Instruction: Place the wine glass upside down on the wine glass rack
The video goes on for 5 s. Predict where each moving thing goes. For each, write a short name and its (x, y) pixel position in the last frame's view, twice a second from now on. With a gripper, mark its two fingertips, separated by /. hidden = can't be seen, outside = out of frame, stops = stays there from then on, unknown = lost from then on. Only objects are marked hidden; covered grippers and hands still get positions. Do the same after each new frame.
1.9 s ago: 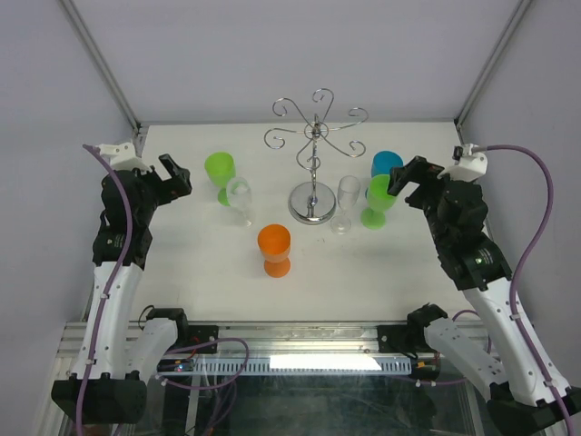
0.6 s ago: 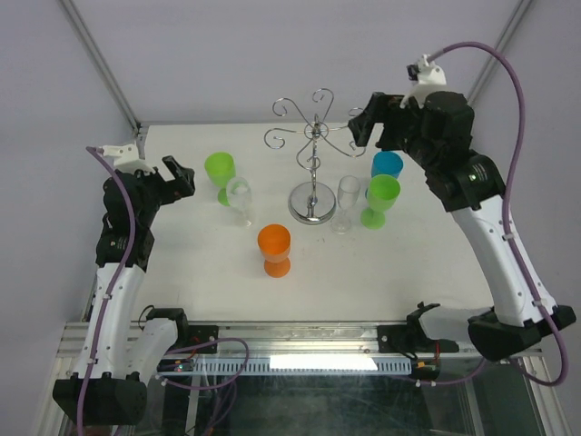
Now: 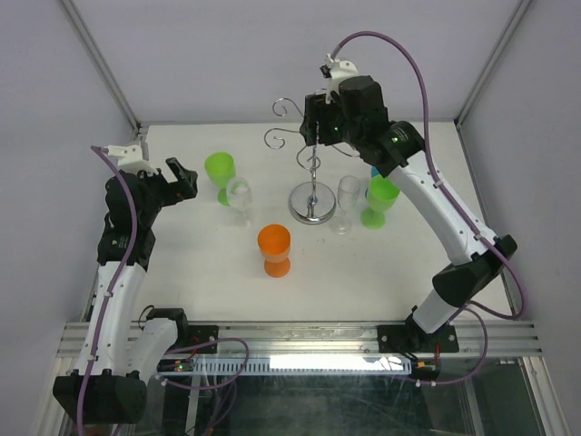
chrome wine glass rack: (314, 161) (314, 161) (315, 161) (313, 159) (310, 156) (305, 153) (301, 149) stops
robot's right gripper: (303, 129)/(325, 124) (312, 121)/(316, 120) (316, 116)/(316, 116) (309, 110)/(309, 110) (304, 107)/(305, 107) (301, 108)/(302, 107) (300, 106)/(301, 106) (300, 105)/(300, 105) (296, 106)/(301, 103) (290, 98)/(319, 86) (332, 147)/(365, 137)

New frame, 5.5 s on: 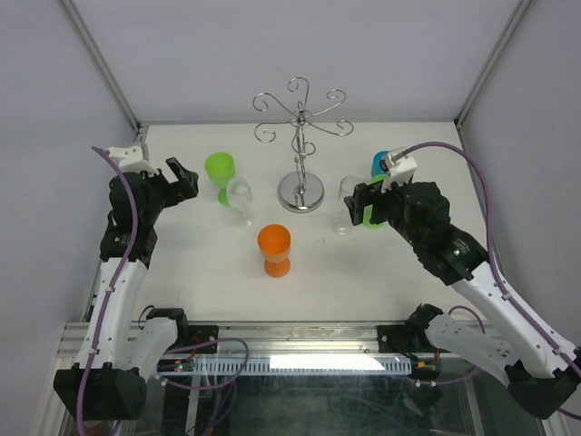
robot's right gripper: (345, 198)/(375, 187) (310, 266)/(330, 249) (299, 290)/(316, 269) (290, 288)/(305, 264) (285, 286)/(301, 263) (280, 284)/(295, 261) (271, 275)/(286, 253) (271, 265)/(284, 249) (270, 260)/(278, 249) stops

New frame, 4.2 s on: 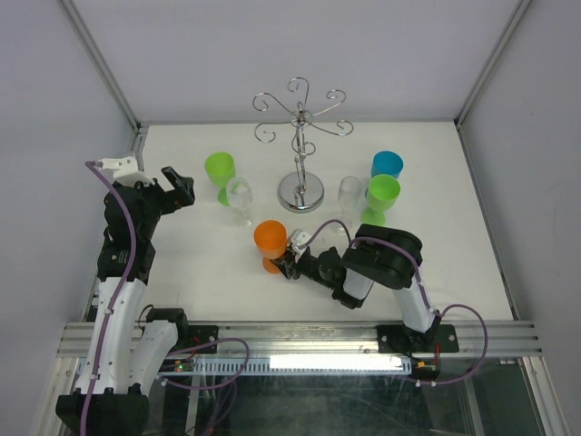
orange wine glass: (271, 244) (272, 242) (272, 239) (269, 236) (270, 232) (276, 227) (290, 211) (302, 199) (310, 194) stops
robot's left gripper: (159, 187)/(191, 178) (158, 188)/(190, 179) (159, 190)/(191, 180) (163, 191)/(194, 182) (166, 191)/(196, 182) (169, 190)/(199, 182) (187, 175)/(214, 172) (252, 175)/(272, 177) (274, 170)/(287, 172) (283, 168)/(292, 169) (287, 166)/(292, 167)
robot's right gripper: (270, 258)/(276, 250) (273, 254)/(274, 253) (267, 256)/(275, 245) (262, 248)/(267, 241) (263, 245)/(265, 243) (271, 240)/(273, 238) (277, 216)/(279, 214) (279, 204)/(281, 201) (285, 189)/(287, 186) (285, 181)/(287, 178) (286, 178)/(288, 175)

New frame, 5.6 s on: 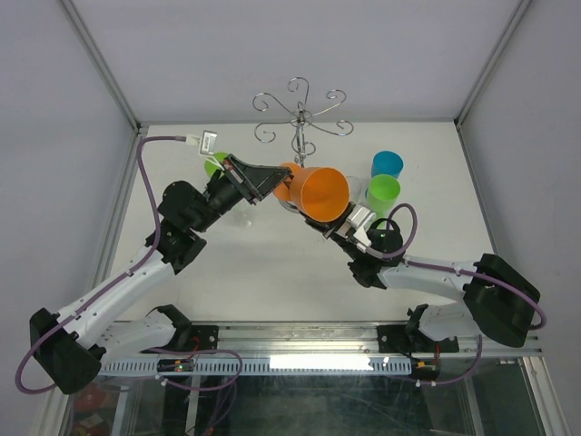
orange wine glass: (313, 192) (309, 190) (294, 179) (278, 180) (284, 187) (303, 185) (308, 189) (311, 203) (314, 219) (318, 227) (320, 228)
robot's left gripper: (290, 168)/(290, 169) (278, 165)/(278, 165) (248, 147)/(249, 147) (236, 148)/(237, 149) (255, 151)/(256, 152) (273, 151)/(274, 152) (276, 144)/(277, 145) (273, 156)/(274, 157) (295, 176)/(295, 177) (308, 183)/(309, 184) (309, 184)/(310, 185)
robot's right gripper: (287, 178)/(290, 175) (289, 201)/(306, 182) (300, 231)/(319, 209) (289, 247)/(308, 229) (304, 242)/(327, 227) (320, 228)/(341, 216) (320, 227)/(339, 213) (334, 233)/(355, 212) (308, 206)/(319, 195) (298, 201)/(306, 194) (296, 205)/(301, 200)

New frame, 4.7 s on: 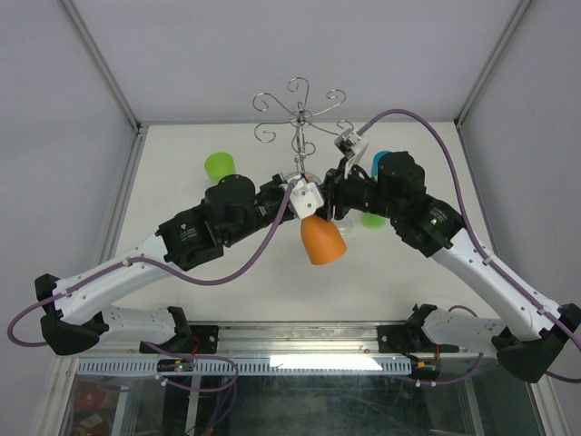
orange wine glass: (320, 228) (320, 228) (322, 227) (328, 216) (321, 210) (320, 190) (319, 176) (315, 170) (309, 170) (304, 171) (300, 172)
robot's left gripper: (309, 184)/(310, 185) (309, 184)/(310, 185) (299, 169)/(310, 187) (264, 140)/(293, 165) (223, 136)/(260, 152) (219, 144)/(256, 159) (193, 139)/(230, 144) (183, 147)/(217, 147) (185, 151)/(218, 151) stops
robot's right gripper: (298, 203)/(305, 196) (297, 204)/(299, 202) (304, 200)/(304, 200) (319, 190)/(320, 190) (317, 190)/(317, 190) (321, 166)/(321, 166) (320, 153)/(321, 153) (314, 149)/(315, 148) (306, 151)/(307, 150) (302, 151)/(303, 151) (298, 151)/(299, 151)

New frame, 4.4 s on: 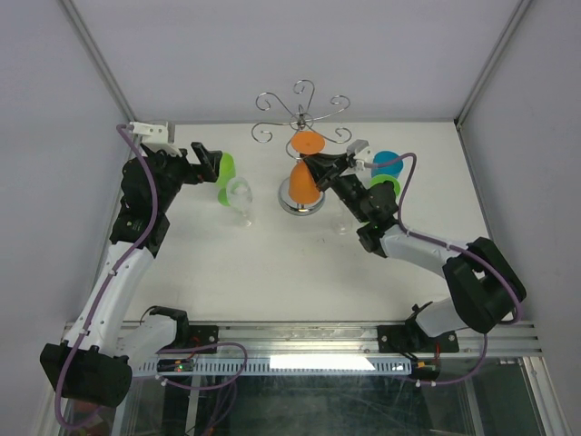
orange wine glass: (305, 171) (301, 171) (297, 172) (294, 175) (293, 179) (295, 179) stops
robot's right gripper: (302, 152)/(303, 151) (299, 151)/(300, 151) (294, 152)/(295, 152) (288, 156)/(288, 155) (286, 161)/(286, 161) (293, 161)/(294, 161) (295, 162)/(299, 158) (304, 170)/(313, 162) (334, 179)/(350, 172) (369, 188)/(396, 189) (376, 198)/(411, 202)

